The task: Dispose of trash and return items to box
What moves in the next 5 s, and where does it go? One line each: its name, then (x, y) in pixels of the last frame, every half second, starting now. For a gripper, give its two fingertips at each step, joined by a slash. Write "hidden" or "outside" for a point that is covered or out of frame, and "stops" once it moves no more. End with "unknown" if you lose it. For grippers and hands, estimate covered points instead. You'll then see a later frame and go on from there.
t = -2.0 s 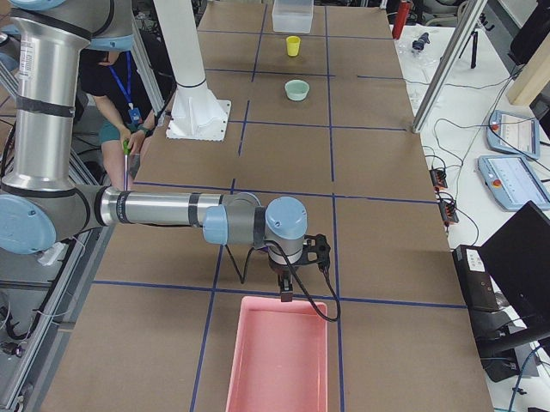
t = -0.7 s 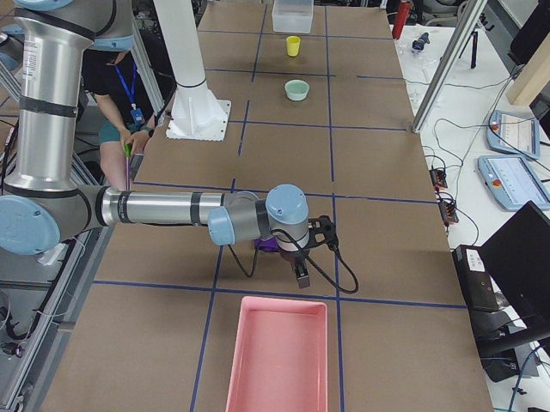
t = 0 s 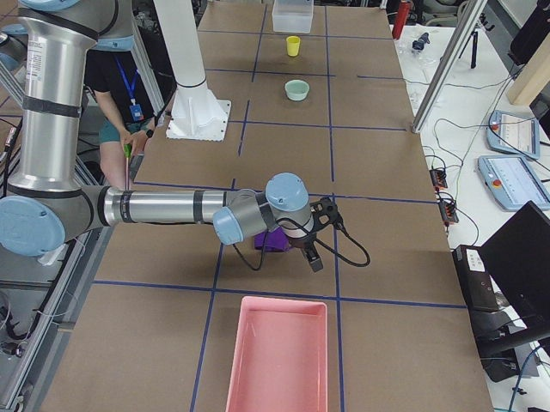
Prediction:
yellow cup: (293, 45) (293, 45) (293, 45) (292, 41) (291, 37) (291, 30) (295, 3) (293, 3) (291, 3) (290, 7) (290, 11)
robot's left gripper: outside/(309, 2) (306, 16)/(302, 20) (300, 34)/(299, 38) (297, 40)/(296, 44) (295, 42)/(295, 42) (294, 25)/(294, 25) (298, 2)/(298, 2) outside outside (292, 9)/(291, 9) (292, 11)/(288, 14)

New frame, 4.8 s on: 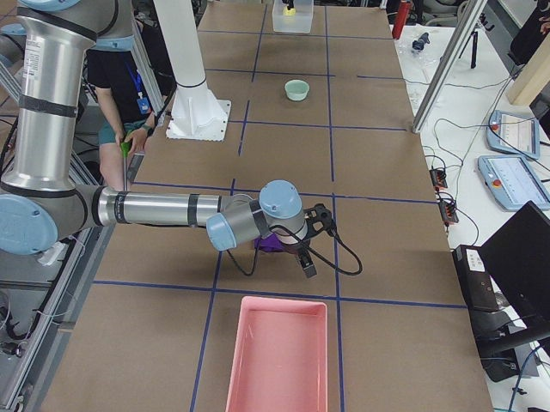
purple cloth: (272, 232) (272, 232) (272, 232) (272, 232) (273, 232) (274, 235) (275, 237) (281, 250) (290, 268) (285, 307) (278, 351)
robot's left gripper: (291, 12)/(289, 13) (295, 10)/(290, 13) (307, 2)/(299, 8) outside/(302, 5) outside/(303, 5) outside/(303, 4) outside/(303, 4) outside/(303, 4) outside/(304, 4) outside/(308, 1) (317, 2)/(311, 8)
robot's right gripper: (297, 246)/(311, 272) (298, 245)/(311, 270) (301, 212)/(312, 237) (288, 196)/(296, 219) (277, 196)/(284, 216) (270, 206)/(276, 220) (274, 221)/(275, 221) (287, 226)/(287, 227) (296, 246)/(297, 247) (297, 286)/(298, 287) (277, 330)/(284, 341)

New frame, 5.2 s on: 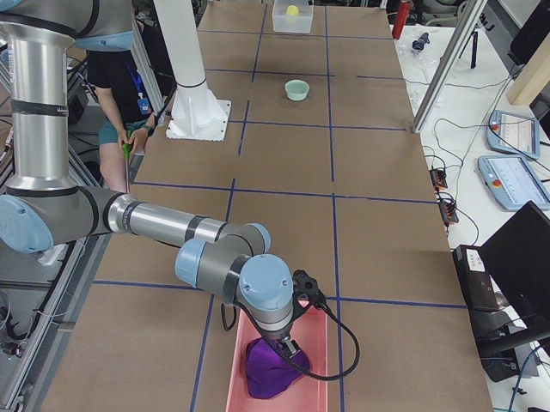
pale green bowl: (297, 89) (297, 89) (297, 89) (297, 89) (297, 88) (297, 88) hidden hidden hidden hidden (294, 5)
robot's left gripper: (316, 7)/(311, 13) (313, 28)/(309, 34) (303, 58)/(305, 64) (296, 80)/(299, 85) (293, 86)/(295, 88) (297, 75)/(297, 76) (316, 32)/(316, 32) outside outside outside (300, 2)/(299, 3)
robot's right gripper: (276, 323)/(287, 344) (276, 310)/(289, 346) stops

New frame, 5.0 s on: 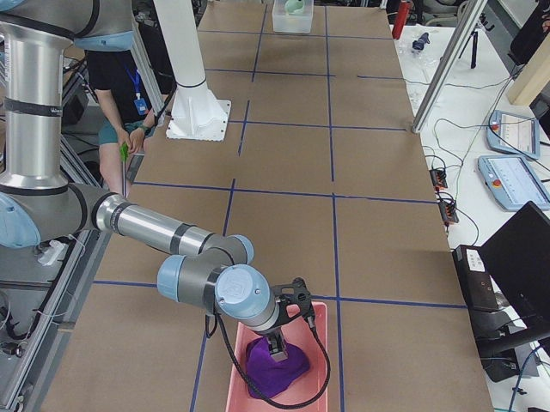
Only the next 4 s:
pale green bowl: (294, 5) (294, 11) (295, 15) stops
robot's left gripper: (300, 3)/(299, 3) (303, 5)/(297, 9) outside/(306, 4) outside/(304, 2) outside/(294, 3) outside/(297, 4) outside/(302, 1) stops
robot's right gripper: (273, 310)/(283, 347) (274, 310)/(283, 346) (283, 299)/(290, 334) (278, 291)/(285, 324) (268, 293)/(273, 326) (272, 291)/(276, 324) (273, 291)/(277, 324) (272, 291)/(276, 324) (276, 287)/(279, 320)

